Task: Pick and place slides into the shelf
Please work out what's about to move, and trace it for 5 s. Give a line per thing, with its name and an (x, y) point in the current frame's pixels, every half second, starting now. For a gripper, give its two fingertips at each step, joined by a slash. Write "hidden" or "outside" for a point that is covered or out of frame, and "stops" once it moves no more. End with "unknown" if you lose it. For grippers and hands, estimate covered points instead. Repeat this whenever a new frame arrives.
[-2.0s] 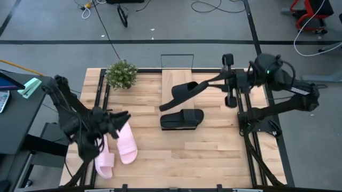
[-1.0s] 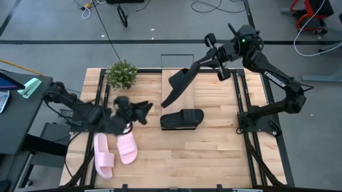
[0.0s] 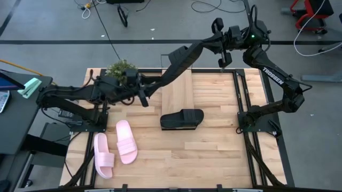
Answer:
black slide sandal: (181, 62) (180, 60) (178, 58) (177, 57) (183, 86) (186, 106) stops
robot's left gripper: (160, 77)/(163, 83) (158, 72)/(165, 83) (158, 69)/(164, 78) (157, 68)/(163, 76) (159, 69)/(161, 71) (160, 70)/(161, 72) (160, 77)/(161, 80) (166, 89)/(168, 92) (171, 93)/(172, 97) (177, 92)/(178, 96) (179, 93)/(178, 99)
robot's right gripper: (201, 43)/(201, 42) (200, 42)/(200, 41) (194, 42)/(194, 41) (197, 36)/(197, 36) (198, 34)/(198, 34) (197, 36)/(197, 36) (193, 40)/(193, 40) (190, 60)/(189, 59) (195, 87)/(195, 85) (199, 98)/(198, 93) (200, 103)/(199, 98)

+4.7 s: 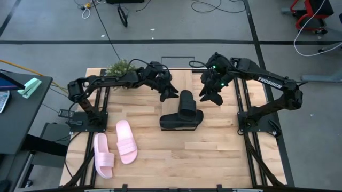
robot's left gripper: (178, 93)/(178, 98) (178, 96)/(175, 103) (178, 93)/(174, 101) (174, 90)/(172, 98) (174, 90)/(172, 98) (174, 90)/(172, 98) (174, 90)/(172, 98) (173, 90)/(172, 97) (172, 88)/(171, 95) stops
robot's right gripper: (200, 101)/(199, 96) (199, 105)/(199, 100) (198, 104)/(199, 98) (198, 103)/(198, 97) (192, 107)/(192, 100) (190, 108)/(192, 101) (187, 105)/(192, 103) (188, 107)/(192, 105) (186, 113)/(188, 107) (187, 109)/(189, 103) (189, 108)/(190, 103)

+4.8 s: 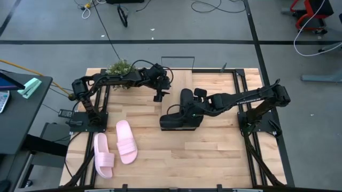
black slide sandal: (188, 104) (187, 104) (186, 105) (186, 85) (187, 75) (187, 73) (186, 74) (185, 74) stops
robot's left gripper: (170, 87)/(169, 94) (170, 87)/(169, 94) (169, 87)/(168, 93) (163, 79)/(162, 86) (158, 66)/(158, 75) (158, 65)/(157, 77) (158, 63)/(158, 74) (159, 64)/(159, 75) (158, 66)/(158, 75) (158, 68)/(158, 73) (158, 67)/(159, 71)
robot's right gripper: (188, 109)/(190, 103) (190, 103)/(190, 103) (190, 97)/(190, 97) (191, 81)/(191, 80) (199, 68)/(199, 68) (201, 66)/(201, 66) (200, 68)/(200, 67) (199, 68)/(199, 68) (198, 69)/(198, 69) (199, 70)/(199, 69) (199, 78)/(199, 70)

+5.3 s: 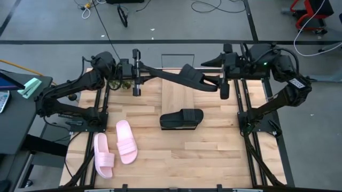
black slide sandal: (183, 77) (181, 63) (181, 72) (181, 81) (182, 91) (180, 97) (180, 99) (181, 99) stops
robot's left gripper: (158, 69)/(158, 73) (157, 67)/(157, 71) (163, 78)/(163, 81) (166, 82)/(166, 85) (167, 90)/(166, 92) (165, 95)/(164, 97) (164, 97)/(164, 99) (167, 98)/(166, 100) (166, 98)/(165, 100) (164, 102)/(162, 105) (164, 102)/(162, 106)
robot's right gripper: (200, 77)/(201, 66) (218, 72)/(221, 61) (219, 71)/(222, 62) (216, 74)/(218, 65) (216, 72)/(218, 64) (211, 72)/(214, 65) (208, 73)/(211, 66) (208, 73)/(211, 66) stops

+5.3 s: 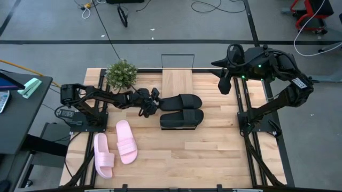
robot's left gripper: (164, 101)/(161, 107) (161, 99)/(157, 106) (165, 97)/(162, 102) (165, 99)/(162, 106) (159, 93)/(156, 101) (151, 89)/(151, 99) (152, 100)/(151, 109) (147, 121)/(148, 130) (128, 131)/(129, 139) (127, 128)/(128, 136) (126, 137)/(127, 142)
robot's right gripper: (209, 70)/(211, 64) (209, 71)/(211, 65) (210, 72)/(212, 66) (209, 74)/(212, 68) (210, 75)/(212, 68) (210, 77)/(212, 70) (210, 92)/(209, 85) (198, 113)/(195, 107) (182, 117)/(179, 111) (175, 117)/(173, 111) (173, 117)/(171, 112)

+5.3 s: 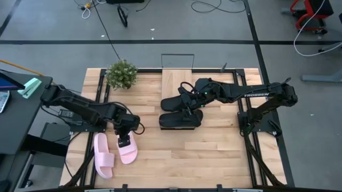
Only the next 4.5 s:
pink slide sandal: (127, 142) (127, 142) (128, 145) (127, 146) (129, 142) (139, 131) (146, 121) (149, 120) (152, 118) (152, 118)
robot's left gripper: (126, 139)/(126, 143) (124, 142)/(125, 146) (126, 145)/(127, 147) (124, 149)/(124, 149) (121, 139)/(121, 139) (124, 132)/(124, 133) (143, 124)/(143, 124) (146, 122)/(146, 123) stops
robot's right gripper: (173, 117)/(171, 112) (173, 117)/(171, 112) (172, 116)/(170, 110) (172, 116)/(170, 110) (171, 108)/(170, 104) (170, 97)/(169, 92) (172, 94)/(171, 91) (169, 95)/(169, 93) (160, 95)/(160, 94) (155, 99)/(156, 96)

